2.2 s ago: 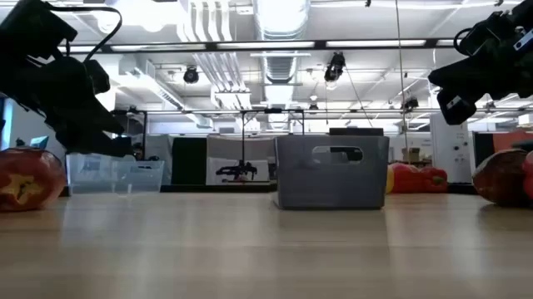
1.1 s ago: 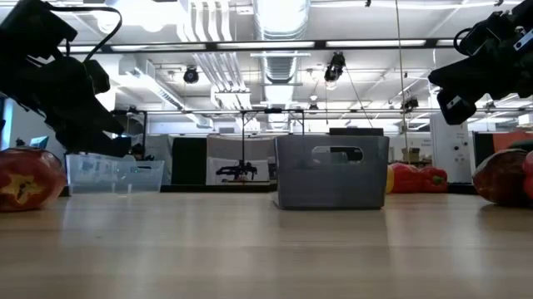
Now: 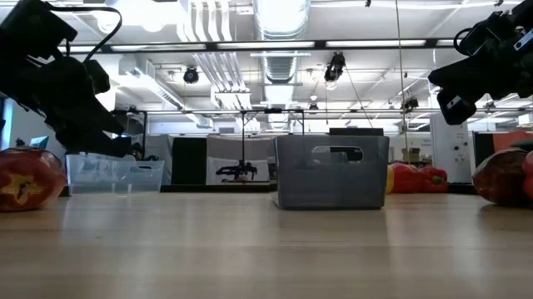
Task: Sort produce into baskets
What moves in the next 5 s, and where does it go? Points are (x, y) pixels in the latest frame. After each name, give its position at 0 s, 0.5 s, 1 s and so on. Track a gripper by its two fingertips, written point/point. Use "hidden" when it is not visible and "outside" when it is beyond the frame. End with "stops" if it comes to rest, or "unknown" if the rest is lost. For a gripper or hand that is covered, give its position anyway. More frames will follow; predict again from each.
red pomegranate with yellow crown: (25, 179) (25, 179) (25, 179) (25, 179) (25, 179) (25, 179) (25, 179) (25, 179) (30, 179) (36, 179) (47, 149)
robot's left gripper: (123, 155)/(120, 135) (143, 128)/(155, 89) (161, 96)/(169, 54) (117, 106)/(153, 85) (46, 112)/(82, 124) (56, 129)/(51, 135) (56, 131)/(11, 126) (29, 148)/outside (56, 159)/outside (81, 172)/(6, 184) (42, 200)/outside

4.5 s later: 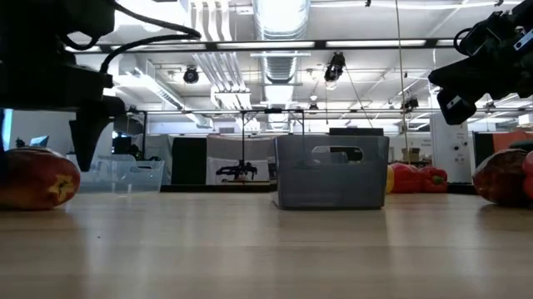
red pomegranate with yellow crown: (36, 179) (47, 149) (81, 113) (168, 81) (151, 110) (142, 127) (132, 143) (125, 158) (127, 167) (129, 174) (129, 174)
robot's left gripper: (81, 172)/(6, 184) (42, 200)/outside (119, 114)/(94, 100) (182, 88)/(200, 69) (140, 123)/(163, 113) (114, 130)/(135, 129) (116, 150)/(132, 154) (115, 163)/(130, 171) (131, 129)/(149, 137) (130, 90)/(139, 81) outside
robot's right gripper: (433, 82)/(433, 82) (433, 82)/(432, 82) (433, 82)/(433, 82) (432, 82)/(432, 82) (426, 8)/(426, 8) (411, 33)/(411, 33) (410, 29)/(409, 34) (400, 51)/(400, 70) (387, 68)/(391, 87) (360, 82)/(366, 90) (335, 67)/(337, 75)

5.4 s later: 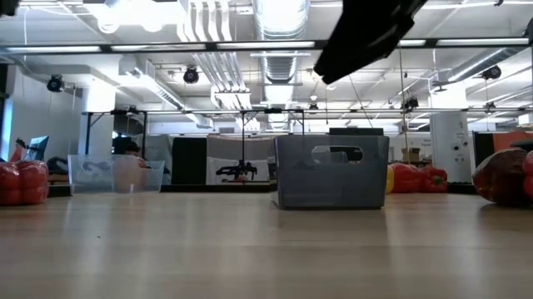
dark red apple: hidden hidden hidden hidden (57, 86) (145, 114) (135, 142) (120, 166) (115, 172) stops
robot's left gripper: outside outside outside outside (100, 96)/(122, 87) (149, 104)/(173, 104) (133, 122)/(157, 124) (107, 149)/(134, 152) (105, 161)/(134, 165) (102, 145)/(134, 152) (130, 111)/(154, 112)
robot's right gripper: (316, 69)/(323, 79) (321, 93)/(319, 97) (340, 111)/(329, 108) (367, 124)/(353, 120) (355, 100)/(348, 104) (320, 26)/(326, 50) outside outside/(258, 8) outside/(258, 16) outside/(263, 21) outside/(263, 27)

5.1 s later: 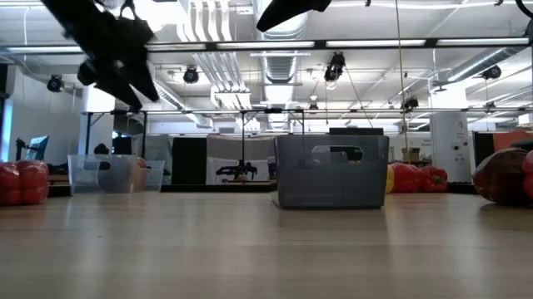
dark purple fruit: hidden hidden hidden hidden hidden hidden hidden (162, 115) (155, 131) (149, 148) (147, 159)
robot's left gripper: (141, 107)/(155, 101) (12, 120)/outside outside outside outside (40, 151)/(10, 160) (150, 82)/(166, 78) (160, 103)/(180, 107) (149, 126)/(169, 131) (139, 146)/(159, 151) (137, 155)/(159, 159)
robot's right gripper: outside/(261, 25) outside outside outside outside outside outside outside outside outside outside

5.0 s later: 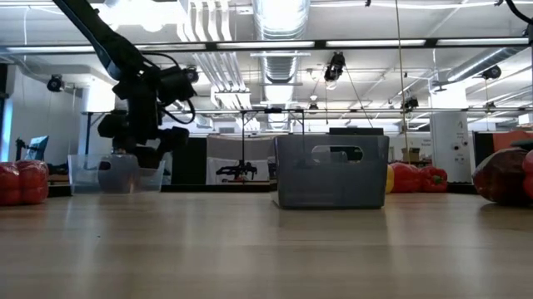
dark red apple: (117, 174) (116, 174) (113, 174) (113, 174) (108, 174) (107, 174) (107, 174) (107, 174) (107, 174) (104, 174) (101, 174)
dark purple fruit: (147, 159) (147, 160) (144, 165) (144, 167) (139, 173) (138, 174) stops
robot's left gripper: (137, 155)/(159, 159) (141, 152)/(161, 158) (130, 164)/(154, 165) (131, 159)/(161, 162) (128, 152)/(158, 155) (138, 138)/(166, 135) (141, 157)/(164, 155) (139, 161)/(161, 161) (144, 160)/(166, 160) (137, 149)/(158, 149) (148, 164)/(168, 165)

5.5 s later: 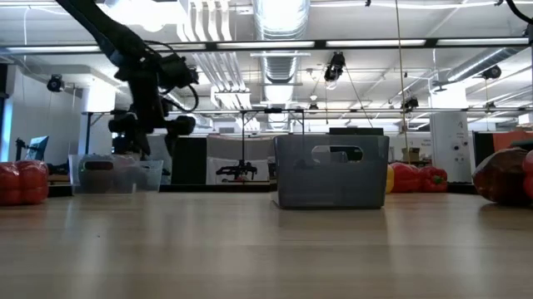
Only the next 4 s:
dark red pomegranate: (506, 178) (506, 178) (506, 178) (506, 178) (506, 178) (503, 178) (452, 154) (320, 108) (227, 94)
robot's left gripper: (150, 154)/(170, 155) (162, 123)/(178, 121) (174, 70)/(176, 49) (176, 76)/(175, 52) (174, 84)/(172, 59) (165, 76)/(157, 40) (144, 35)/outside (132, 10)/outside (87, 7)/outside
robot's right gripper: outside outside (395, 21)/(436, 35) (443, 80)/(508, 79) (470, 135)/outside (469, 175)/outside (440, 177)/(489, 172) (289, 101)/(315, 111) (163, 80)/(191, 102)

